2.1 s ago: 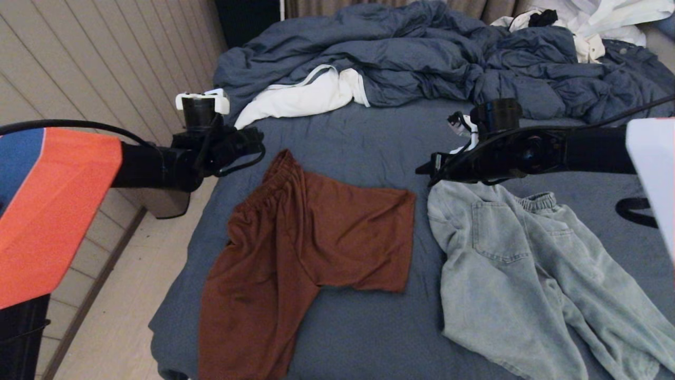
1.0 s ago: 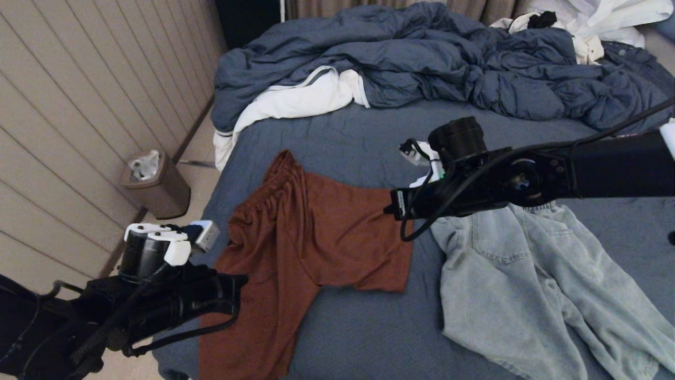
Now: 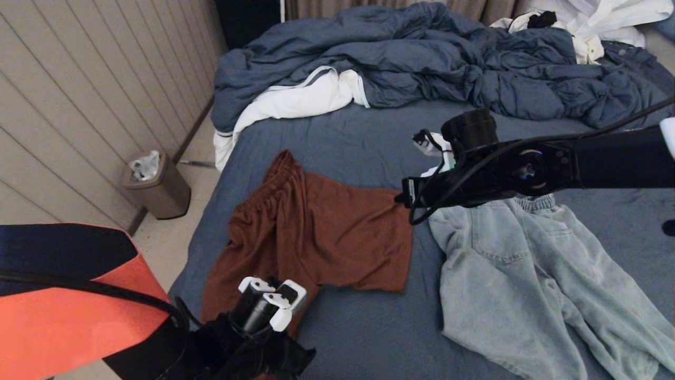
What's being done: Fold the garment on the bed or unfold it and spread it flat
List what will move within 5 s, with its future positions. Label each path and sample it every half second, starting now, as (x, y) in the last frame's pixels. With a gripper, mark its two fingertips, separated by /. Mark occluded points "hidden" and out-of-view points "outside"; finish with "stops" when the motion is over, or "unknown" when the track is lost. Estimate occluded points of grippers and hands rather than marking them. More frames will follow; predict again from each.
brown shorts: (295, 259) (295, 259) (296, 259) (294, 253) (294, 244) stops
robot's left gripper: (284, 323)/(319, 349) (268, 292)/(305, 313) (269, 289)/(300, 306) (276, 264)/(277, 264) (274, 220)/(274, 221) (276, 210)/(278, 211) (257, 206)/(283, 215) (245, 222)/(282, 237) (244, 238)/(257, 239) (234, 224)/(235, 224) (226, 219)/(227, 219)
robot's right gripper: (403, 197)/(404, 197) (405, 196)/(406, 196) (406, 194)/(407, 194) (406, 193)/(408, 193) (406, 194)/(407, 194) (406, 195)/(407, 195) (406, 195)/(407, 195) (406, 194)/(407, 194) (384, 222)/(386, 222) (345, 279)/(346, 279) (292, 309)/(316, 296)

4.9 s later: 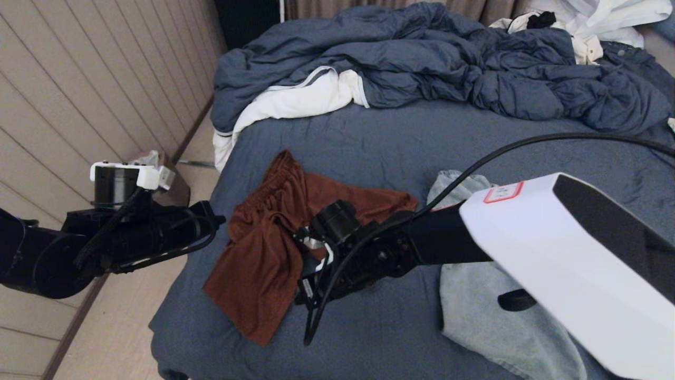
brown shorts: (293, 240) (293, 240) (293, 240) (297, 242) (304, 246) (312, 251) (319, 256) stops
robot's left gripper: (227, 219)/(227, 218) (227, 221)/(227, 221) (228, 223)/(228, 223) (228, 225)/(229, 224) (232, 225)/(233, 224) (233, 225)/(233, 224) (233, 226)/(234, 225) (233, 226)/(234, 226) (226, 217)/(226, 217) (183, 201)/(184, 201) (34, 273)/(35, 273)
robot's right gripper: (302, 300)/(322, 291) (276, 313)/(310, 296) (267, 314)/(304, 295) (282, 304)/(286, 302) (314, 324)/(315, 324) (354, 352)/(355, 351) (376, 378)/(377, 377) outside/(382, 363) (378, 294)/(408, 282) (489, 222)/(491, 222) (670, 292)/(672, 292)

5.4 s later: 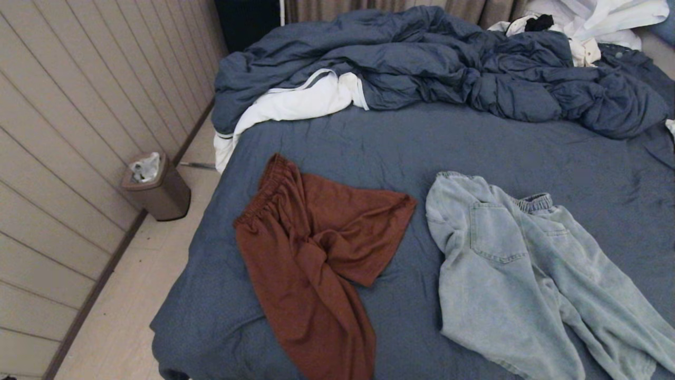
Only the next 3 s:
robot's left gripper: (15, 376)/(17, 376) outside outside outside outside outside outside

